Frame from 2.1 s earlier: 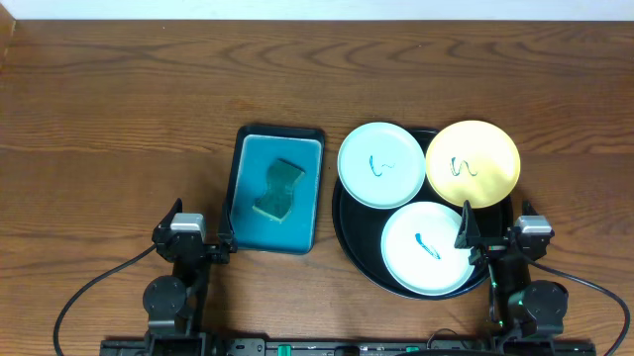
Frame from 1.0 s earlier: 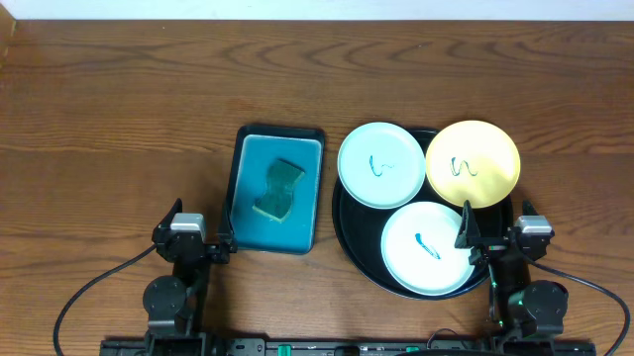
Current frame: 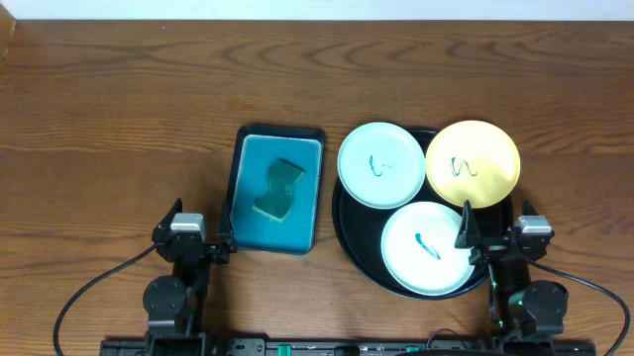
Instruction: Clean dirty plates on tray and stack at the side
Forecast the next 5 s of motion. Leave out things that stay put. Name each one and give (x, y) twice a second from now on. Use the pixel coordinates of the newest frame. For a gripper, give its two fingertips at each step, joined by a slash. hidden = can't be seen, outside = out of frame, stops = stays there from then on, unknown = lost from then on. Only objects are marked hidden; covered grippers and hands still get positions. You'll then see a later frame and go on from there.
green sponge: (279, 190) (279, 190) (279, 190) (279, 190) (279, 190) (279, 190) (279, 190) (279, 190) (271, 181) (267, 186) (269, 193)
robot's left gripper: (184, 203)/(225, 203) (184, 203)/(225, 203) (185, 212)/(224, 207) (188, 206)/(228, 199) (195, 174)/(233, 169) (248, 172)/(277, 175) (266, 183)/(289, 186) (273, 189)/(284, 190) (270, 182)/(272, 182) (267, 189)/(270, 189) (266, 185)/(268, 185)
robot's right gripper: (467, 202)/(521, 201) (467, 202)/(521, 201) (465, 205)/(517, 206) (464, 209)/(516, 216) (456, 199)/(506, 205) (456, 199)/(506, 205) (458, 199)/(503, 205) (459, 199)/(501, 204) (460, 199)/(501, 204) (465, 212)/(503, 217) (458, 229)/(490, 235)

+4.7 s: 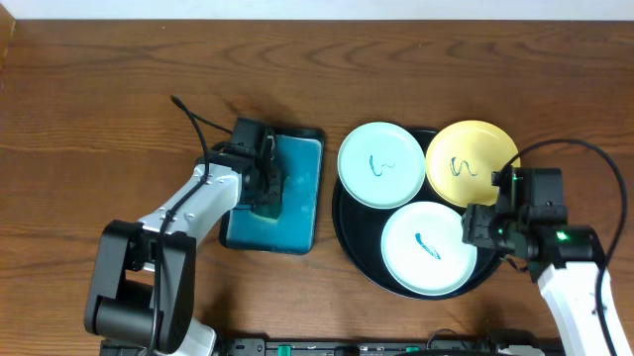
green sponge: (268, 193) (270, 194) (271, 194) (272, 194) (274, 189) (278, 178) (281, 166) (288, 170) (301, 188) (306, 186) (341, 175)
pale blue plate with thick stroke: (429, 248) (429, 248) (424, 244) (415, 237) (410, 233) (410, 233) (410, 233) (410, 233) (410, 233) (410, 233) (401, 228)
mint plate with thin squiggle: (381, 165) (381, 165) (386, 160) (394, 151) (399, 145) stops
yellow plate: (473, 164) (473, 164) (477, 168) (484, 173) (488, 177) stops
robot's left gripper: (268, 193)/(270, 193) (266, 189)/(268, 189) (272, 191)/(274, 191) (272, 191)/(275, 191) (274, 170)/(276, 169) (272, 145)/(274, 145) (274, 146)/(275, 146) (284, 165)/(286, 166) (299, 186)/(301, 187) (302, 189)/(305, 190) (345, 171)/(347, 171)
robot's right gripper: (463, 220)/(496, 226) (455, 226)/(485, 232) (454, 232)/(471, 235) (452, 238)/(452, 238) (452, 238)/(452, 238) (452, 238)/(452, 238) (452, 238)/(452, 238) (452, 238)/(452, 238) (452, 238)/(452, 238) (452, 238)/(452, 238) (441, 232)/(441, 232)

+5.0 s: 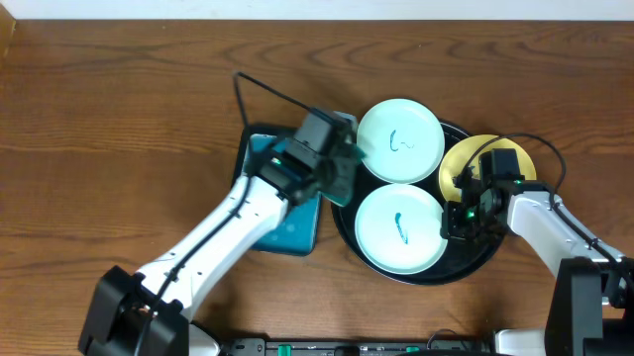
green sponge: (341, 175) (404, 213) (400, 227) (373, 209) (405, 230) (358, 208) (311, 186) (275, 181) (278, 192) (278, 185) (284, 185)
robot's left gripper: (345, 171)/(347, 171) (405, 210)/(408, 211) (395, 223)/(398, 224) (370, 204)/(372, 204) (403, 222)/(406, 223) (377, 209)/(380, 210) (324, 180)/(327, 181) (273, 176)/(276, 176) (272, 193)/(286, 193) (272, 182)/(286, 182) (268, 186)/(289, 186)
robot's right gripper: (441, 232)/(441, 232) (437, 233)/(437, 233) (436, 233)/(436, 233) (434, 233)/(434, 233) (434, 234)/(434, 234) (434, 234)/(434, 234) (434, 232)/(436, 233) (432, 228)/(432, 228) (430, 227)/(430, 227) (432, 228)/(432, 228) (445, 218)/(445, 218)

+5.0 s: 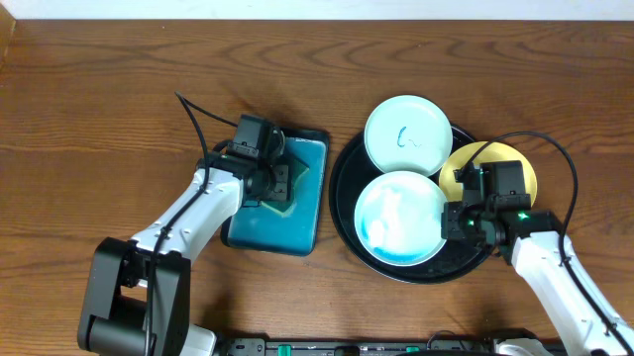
pale blue plate with thick stroke: (401, 219) (413, 196) (415, 187) (412, 178) (410, 171) (410, 171) (412, 170) (421, 162) (445, 151) (533, 142) (602, 192)
robot's left gripper: (268, 186)/(289, 186) (270, 187)/(290, 187) (281, 190)/(284, 190) (281, 190)/(284, 190) (268, 191)/(291, 190) (281, 192)/(290, 192) stops
robot's right gripper: (445, 218)/(445, 218) (459, 194)/(459, 194) (458, 174)/(458, 174) (444, 162)/(444, 162) (449, 160)/(449, 160) (449, 160)/(449, 160) (449, 158)/(449, 158) (446, 152)/(446, 152) (482, 157)/(482, 157) (581, 171)/(581, 171) (632, 241)/(632, 241)

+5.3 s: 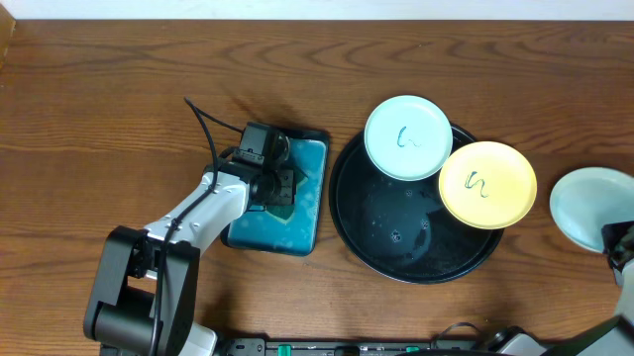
green sponge: (282, 193) (282, 193) (282, 193) (282, 193) (282, 193) (282, 191) (277, 183) (272, 196) (272, 191) (273, 182) (283, 182)
pale blue plate with thick stroke: (597, 210) (572, 205) (556, 198) stops
yellow plate: (487, 185) (487, 185) (487, 185) (487, 185) (486, 181) (472, 175) (412, 211) (402, 224) (404, 220) (404, 222) (402, 225)
robot's left gripper: (284, 191)/(286, 191) (284, 191)/(286, 191) (284, 191)/(286, 191) (284, 191)/(286, 191) (284, 191)/(286, 191) (284, 191)/(286, 191) (273, 177)/(276, 177) (269, 197)/(272, 196) (270, 196)/(272, 196) (271, 178)/(273, 178) (284, 183)/(286, 182)
robot's right gripper: (625, 254)/(625, 254) (585, 233)/(589, 239) (561, 189)/(574, 203) (528, 182)/(539, 189) (527, 194)/(527, 194) (511, 186)/(511, 186) (457, 209)/(457, 209) (448, 220)/(448, 220) (448, 217)/(448, 217) (448, 218)/(448, 218) (444, 231)/(444, 231)

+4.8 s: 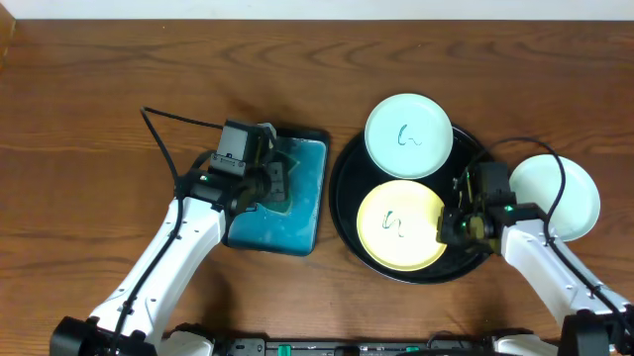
green sponge: (277, 182) (293, 181) (283, 166) (279, 162) (281, 161) (281, 161) (290, 186) (332, 181) (390, 214) (400, 223) (381, 215)
robot's left gripper: (277, 180)/(279, 180) (291, 178)/(293, 178) (278, 163)/(280, 163) (273, 159)/(274, 159) (275, 157)/(277, 158) (275, 157)/(276, 157) (288, 180)/(290, 181) (320, 168)/(322, 169) (400, 215)/(402, 216) (400, 222)/(402, 223) (376, 208)/(378, 209)

